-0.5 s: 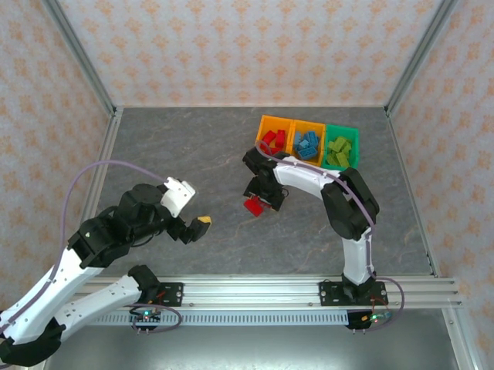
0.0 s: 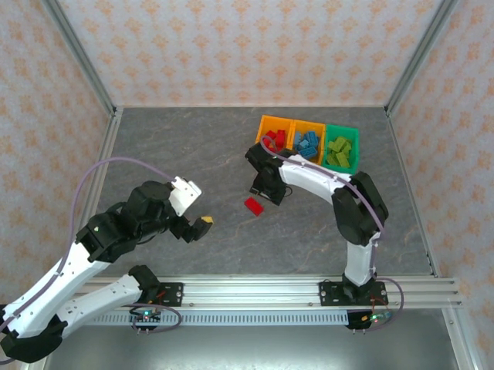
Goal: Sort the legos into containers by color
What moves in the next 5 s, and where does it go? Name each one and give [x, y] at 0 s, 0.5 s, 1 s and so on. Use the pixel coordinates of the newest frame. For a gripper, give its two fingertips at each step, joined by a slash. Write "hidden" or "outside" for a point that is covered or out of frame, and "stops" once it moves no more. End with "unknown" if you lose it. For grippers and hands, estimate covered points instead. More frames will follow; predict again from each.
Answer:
small red lego brick: hidden hidden [258, 177] [260, 183] [269, 148] [273, 138] [273, 139] [273, 140] [273, 140] hidden hidden
long red lego brick: [254, 206] [254, 206] [254, 206] [254, 206] [254, 206] [254, 206] [254, 206] [254, 206] hidden hidden [272, 148]
robot's left gripper: [186, 193]/[209, 217] [184, 193]/[207, 217] [179, 195]/[203, 219] [178, 197]/[203, 220] [180, 197]/[204, 220] [186, 197]/[209, 219] [223, 194]/[245, 212] [246, 198]/[266, 211] [248, 203]/[261, 212] [257, 157]/[272, 163] [266, 134]/[286, 138]
robot's right gripper: [259, 194]/[272, 200] [253, 152]/[273, 164] [250, 170]/[270, 173] [258, 179]/[262, 180] [271, 128]/[275, 130] [267, 128]/[283, 135] [296, 151]/[323, 166] [313, 175]/[338, 194] [311, 177]/[336, 195] [290, 187]/[313, 205] [297, 179]/[317, 200]

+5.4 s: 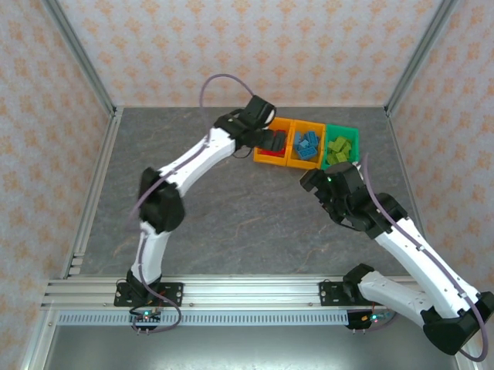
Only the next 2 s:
robot's left gripper: [255, 134]/[278, 140] [181, 163]/[212, 173] [144, 201]/[174, 203] [146, 175]/[172, 172] [154, 173]/[180, 173]
robot's right gripper: [308, 180]/[329, 200] [339, 180]/[366, 192] [337, 171]/[363, 179] stops

